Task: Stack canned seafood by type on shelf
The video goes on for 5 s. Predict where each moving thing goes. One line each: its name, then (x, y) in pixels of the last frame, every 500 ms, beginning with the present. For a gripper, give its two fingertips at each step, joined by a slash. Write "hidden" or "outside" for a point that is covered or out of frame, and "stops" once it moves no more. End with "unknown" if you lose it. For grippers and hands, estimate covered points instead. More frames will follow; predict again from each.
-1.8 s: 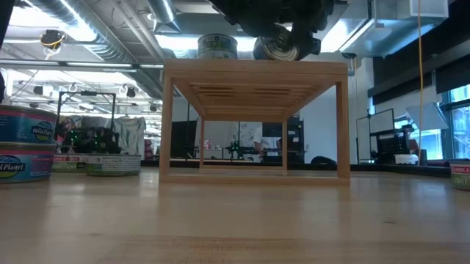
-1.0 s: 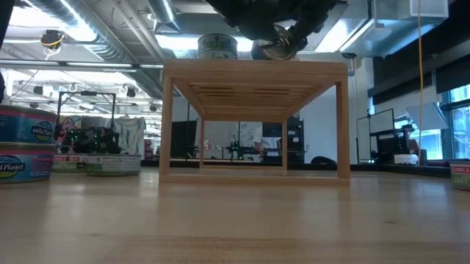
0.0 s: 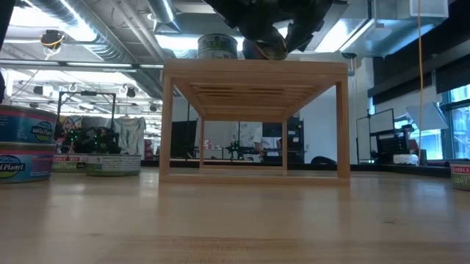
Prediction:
blue and pink seafood can: (265, 45) (266, 44) (266, 43) (269, 44) (270, 44) (270, 44) (270, 44) (274, 37) (278, 30) (269, 37) (269, 37)
robot's left gripper: (264, 32)/(277, 40) (264, 29)/(279, 36) (261, 12)/(277, 12) (261, 19)/(277, 6) (254, 32)/(269, 19) (256, 36)/(270, 23) (257, 46)/(272, 34) (257, 44)/(267, 36) (263, 32)/(273, 16) (257, 40)/(265, 23) (258, 42)/(263, 25)
robot's right gripper: (287, 49)/(286, 51) (291, 50)/(289, 58) (307, 52)/(303, 60) (307, 42)/(303, 50) (310, 60)/(306, 65) (309, 60)/(305, 65) (309, 60)/(305, 65) (309, 60)/(306, 65) (310, 57)/(306, 62) (307, 55)/(303, 61) (297, 51)/(294, 57)

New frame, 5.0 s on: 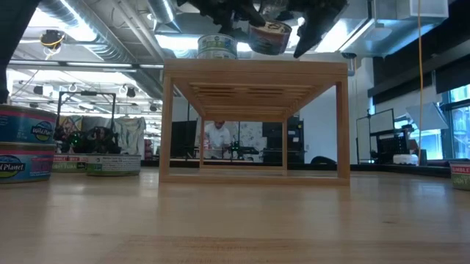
blue and pink seafood can: (269, 37) (272, 42) (274, 45) (274, 46) (274, 47) (274, 47) (275, 47) (276, 48) (278, 48) (269, 49) (266, 50)
robot's left gripper: (258, 42)/(263, 25) (260, 42)/(265, 24) (262, 51)/(269, 33) (262, 52)/(269, 34) (262, 52)/(270, 34) (263, 53)/(269, 35) (262, 54)/(268, 37) (262, 58)/(268, 42) (261, 56)/(268, 39) (253, 55)/(260, 36) (253, 55)/(260, 36)
robot's right gripper: (297, 51)/(294, 57) (284, 47)/(283, 52) (283, 44)/(281, 49) (283, 15)/(280, 20) (271, 33)/(267, 36) (269, 35)/(265, 38) stops

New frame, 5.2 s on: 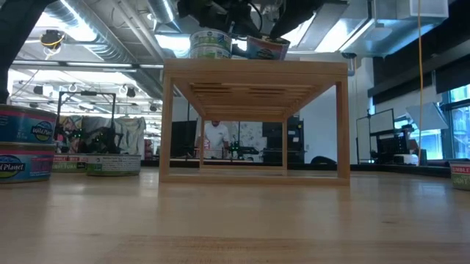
blue and pink seafood can: (267, 50) (270, 50) (269, 50) (267, 49) (263, 48) (260, 46) stops
robot's left gripper: (253, 56)/(260, 37) (254, 58)/(262, 40) (250, 58)/(259, 39) (251, 56)/(260, 37) (251, 56)/(260, 37) (253, 55)/(260, 36) (254, 56)/(260, 37) (253, 61)/(261, 42) (250, 60)/(258, 43) (244, 54)/(250, 37) (224, 27)/(227, 8)
robot's right gripper: (270, 39)/(267, 41) (271, 39)/(268, 42) (273, 25)/(270, 29) (262, 36)/(260, 38) (256, 43)/(255, 45) (262, 51)/(260, 53) (262, 51)/(260, 53) (262, 51)/(260, 53) (264, 49)/(262, 51) (301, 26)/(298, 30) (330, 11)/(326, 19)

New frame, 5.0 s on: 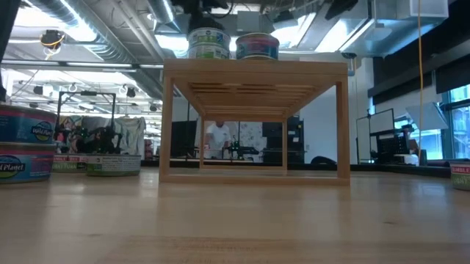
robot's left gripper: (224, 27)/(227, 8) (196, 18)/outside outside outside outside outside outside outside stops
robot's right gripper: (330, 11)/(326, 19) (349, 8)/(343, 18) (388, 22)/(377, 31) (417, 36)/(400, 49) (465, 32)/(441, 52) outside outside outside outside outside outside

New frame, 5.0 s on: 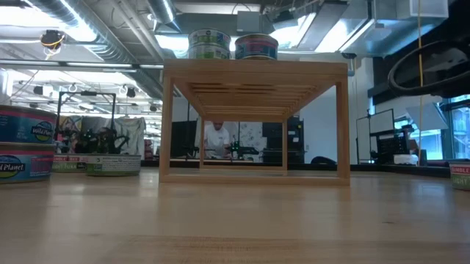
green Bumble Bee tuna can: (466, 177) (463, 171) (460, 165) (457, 160) (451, 179) (451, 179) (451, 179) (419, 182) (377, 185) (323, 185) (311, 184)
robot's left gripper: outside outside outside outside outside outside (368, 34)/(385, 17) (337, 66)/(344, 59) (332, 84)/(341, 79) (268, 114)/(265, 101) (270, 111)/(262, 104)
robot's right gripper: outside outside outside outside outside outside outside outside (434, 201)/(433, 201) (373, 190)/(372, 190) (372, 169)/(371, 169)

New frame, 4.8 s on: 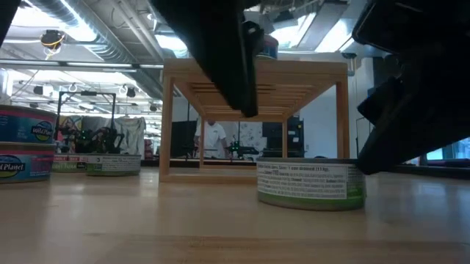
green Bumble Bee tuna can: (311, 184) (311, 184) (311, 184) (311, 184) (311, 184) (311, 184) (311, 185) (312, 185) (306, 183) (304, 182) (305, 175)
robot's left gripper: (251, 117)/(240, 109) (270, 122)/(259, 121) (273, 121)/(259, 121) (280, 137)/(264, 143) (273, 164)/(247, 182) (271, 162)/(255, 175) (269, 176)/(263, 181) (262, 195)/(261, 196) (271, 184)/(271, 184) (282, 163)/(282, 163) (288, 155)/(288, 155)
robot's right gripper: (363, 167)/(363, 168) (383, 177)/(381, 177) outside/(450, 211) outside/(428, 188) (416, 167)/(383, 160) (416, 164)/(382, 159) (415, 163)/(381, 158) (410, 156)/(376, 153) (436, 155)/(391, 155) (414, 131)/(372, 125) (397, 151)/(360, 133)

